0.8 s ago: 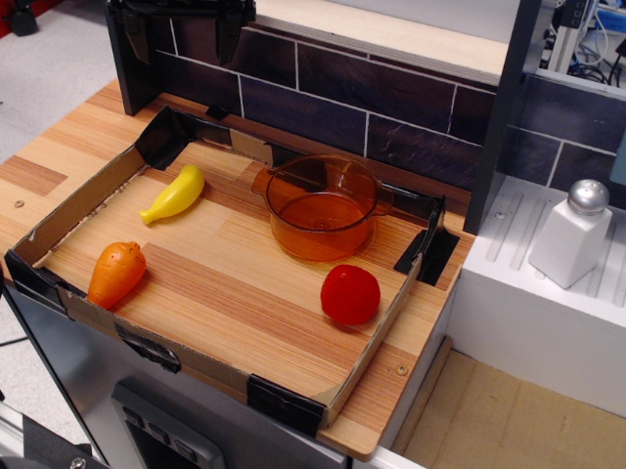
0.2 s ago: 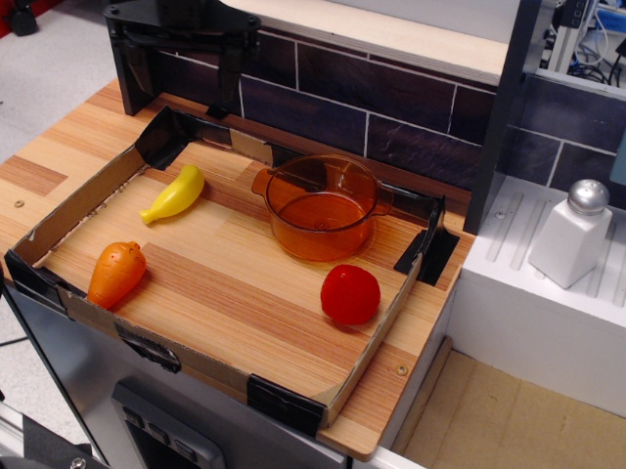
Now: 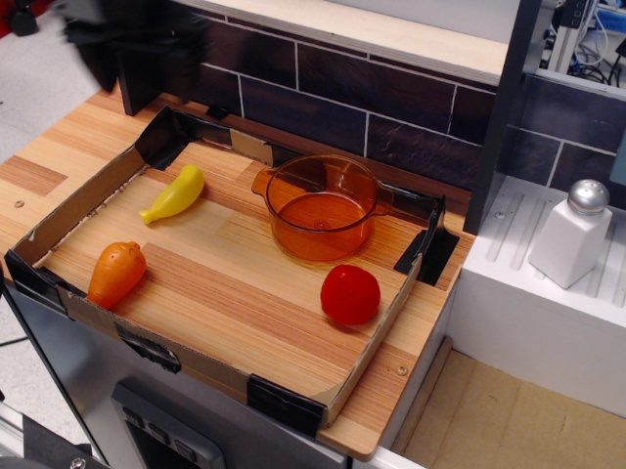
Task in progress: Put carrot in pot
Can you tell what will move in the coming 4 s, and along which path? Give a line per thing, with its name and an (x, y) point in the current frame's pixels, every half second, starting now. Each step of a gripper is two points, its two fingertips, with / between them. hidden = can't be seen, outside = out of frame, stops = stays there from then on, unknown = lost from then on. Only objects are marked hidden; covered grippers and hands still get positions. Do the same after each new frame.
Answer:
orange toy carrot: (117, 274) (115, 273) (105, 273) (105, 273) (110, 268) (177, 196) (269, 135) (323, 167) (327, 221)
black robot gripper: (106, 89)/(182, 101) (60, 174)/(126, 199) (58, 236)/(123, 264) (73, 266)/(129, 293) (87, 267)/(138, 287) (147, 203)/(206, 209) (236, 147)/(300, 144) (287, 156)/(355, 152) (267, 132)/(353, 126)

